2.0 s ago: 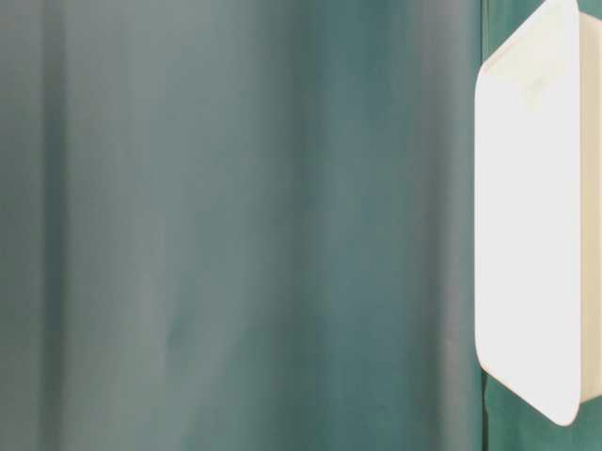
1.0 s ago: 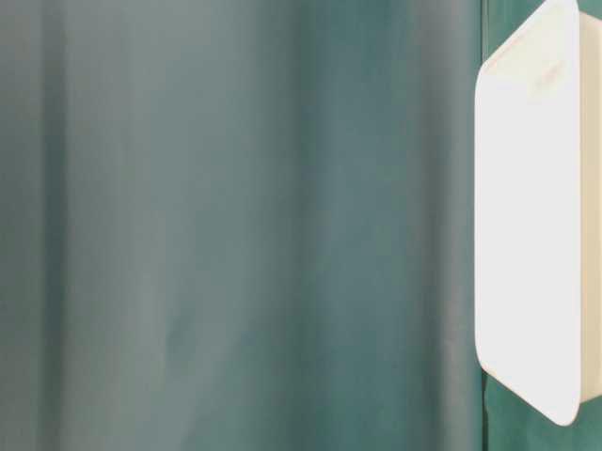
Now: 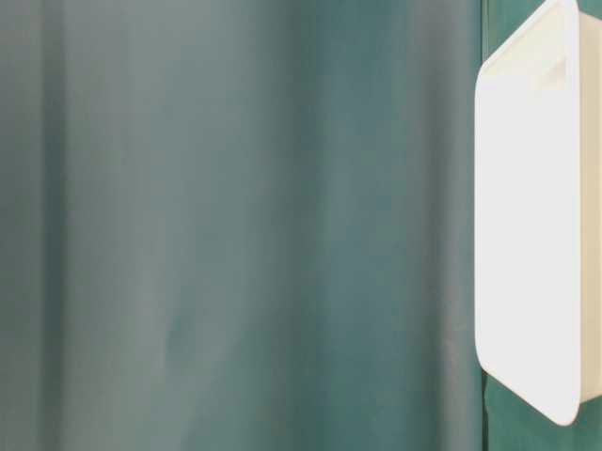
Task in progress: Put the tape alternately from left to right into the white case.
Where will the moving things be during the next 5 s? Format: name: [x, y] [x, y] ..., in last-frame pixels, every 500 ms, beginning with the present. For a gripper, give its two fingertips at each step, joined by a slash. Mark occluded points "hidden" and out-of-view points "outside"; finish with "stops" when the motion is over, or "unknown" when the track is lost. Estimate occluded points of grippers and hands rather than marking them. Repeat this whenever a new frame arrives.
right gripper: outside [465, 36]/[480, 0] outside outside outside outside outside outside [574, 13]/[597, 0] outside [568, 93]/[583, 70]
left gripper: outside outside outside outside [498, 446]/[550, 449] [497, 442]/[549, 449] [495, 437]/[548, 449] [501, 437]/[554, 449] [508, 437]/[561, 449] stops

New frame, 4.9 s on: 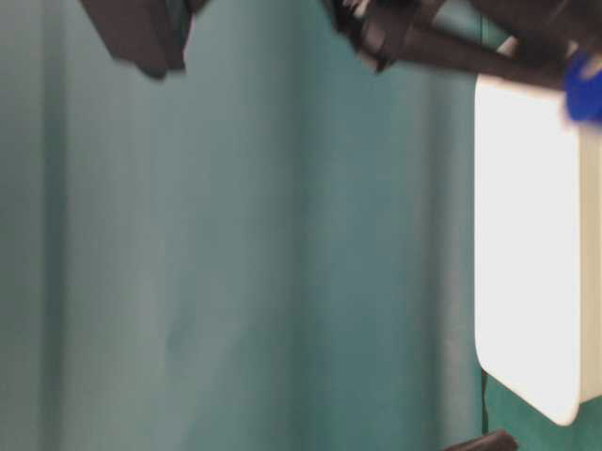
blue tape roll: [596, 83] [472, 164] [492, 203] [514, 201] [538, 203] [561, 206] [566, 207] stops
right gripper: [583, 83]/[598, 58] [454, 173]/[461, 161] [478, 205]/[483, 200] [500, 205]/[505, 199] [502, 206]/[512, 202] [499, 206]/[515, 206] [476, 210]/[511, 210] [495, 195]/[547, 183] [527, 179]/[586, 156] [541, 172]/[600, 146] [541, 172]/[600, 146]

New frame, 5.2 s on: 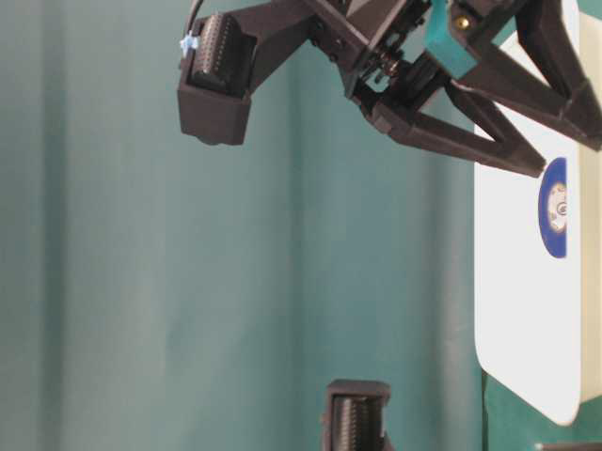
teal tape roll: hidden hidden hidden [600, 418] [590, 420] [547, 385] [512, 349] [529, 335] [534, 331] [559, 311] [560, 311]
left gripper: outside outside outside [600, 434]/[600, 449] [587, 430]/[589, 440] [523, 381]/[532, 388] [496, 344]/[502, 350] [513, 331]/[518, 336] [511, 334]/[519, 337] [497, 343]/[520, 343] [480, 343]/[518, 343]

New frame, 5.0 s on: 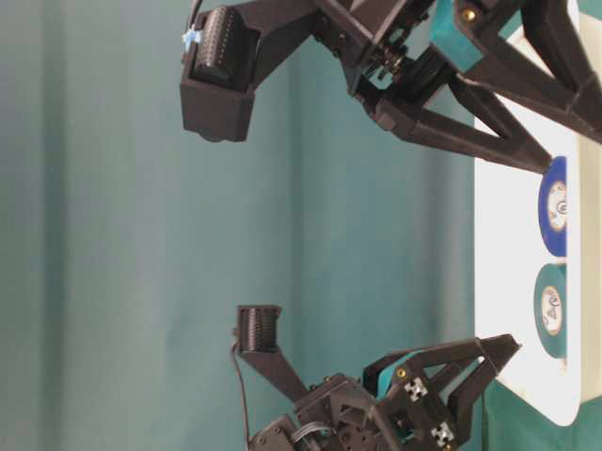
white tape roll: hidden hidden hidden hidden hidden hidden hidden hidden hidden [582, 68] [519, 82]
right gripper: [548, 168]/[600, 141] [548, 168]/[600, 141] [548, 168]/[600, 141] [553, 158]/[600, 129] [575, 107]/[600, 71] [597, 56]/[600, 13] [600, 26]/[600, 0] [600, 24]/[600, 5] [598, 34]/[600, 15] [566, 66]/[583, 48] [494, 94]/[503, 87]
left gripper: [480, 343]/[518, 343] [494, 373]/[538, 392] [528, 421]/[581, 449] [536, 435]/[593, 449] stops

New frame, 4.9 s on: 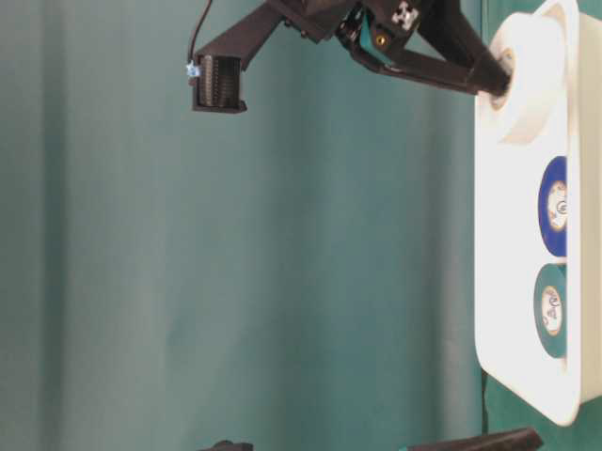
white tape roll: [522, 78] [505, 99] [496, 118] [505, 123] [528, 120] [543, 118] stops
right gripper: [497, 91]/[506, 84] [486, 108]/[493, 102] [482, 123]/[488, 118] [491, 126]/[497, 121] [489, 128]/[498, 124] [485, 131]/[499, 129] [482, 135]/[507, 133] [495, 135]/[540, 124] [532, 122]/[581, 100] [561, 104]/[600, 73] [561, 104]/[600, 73]

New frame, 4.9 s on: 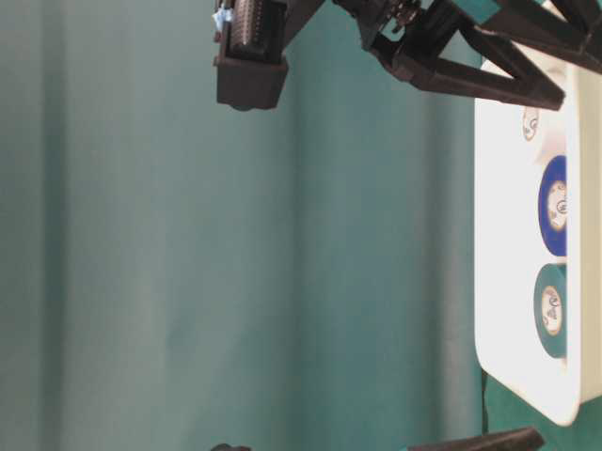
black tape roll: hidden hidden hidden hidden hidden hidden hidden hidden [513, 399] [505, 378] [491, 340]
right gripper: [561, 104]/[600, 73] [561, 104]/[600, 73] [555, 114]/[600, 84] stops
left gripper: [540, 435]/[597, 449] outside outside outside outside outside outside outside [491, 392]/[499, 401] [486, 372]/[494, 380] [477, 338]/[483, 344]

